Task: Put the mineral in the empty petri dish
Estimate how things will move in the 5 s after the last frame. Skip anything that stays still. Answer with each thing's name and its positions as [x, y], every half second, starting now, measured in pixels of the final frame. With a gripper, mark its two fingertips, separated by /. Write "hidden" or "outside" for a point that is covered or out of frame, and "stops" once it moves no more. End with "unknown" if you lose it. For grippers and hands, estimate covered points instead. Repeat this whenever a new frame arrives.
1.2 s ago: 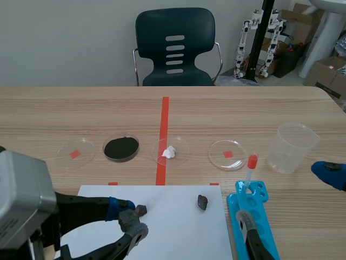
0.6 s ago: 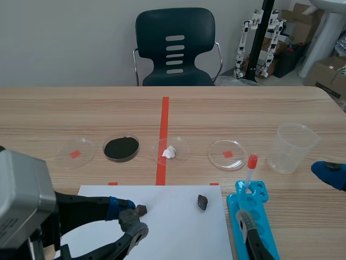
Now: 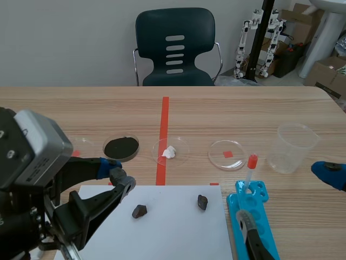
robot's left gripper: [118, 171]/[124, 179] [88, 136]/[95, 139] [63, 128]/[69, 128] [63, 137]/[69, 137] [71, 138]/[77, 138] [69, 145]/[75, 145] [61, 143]/[85, 143] [61, 133]/[96, 134] stops

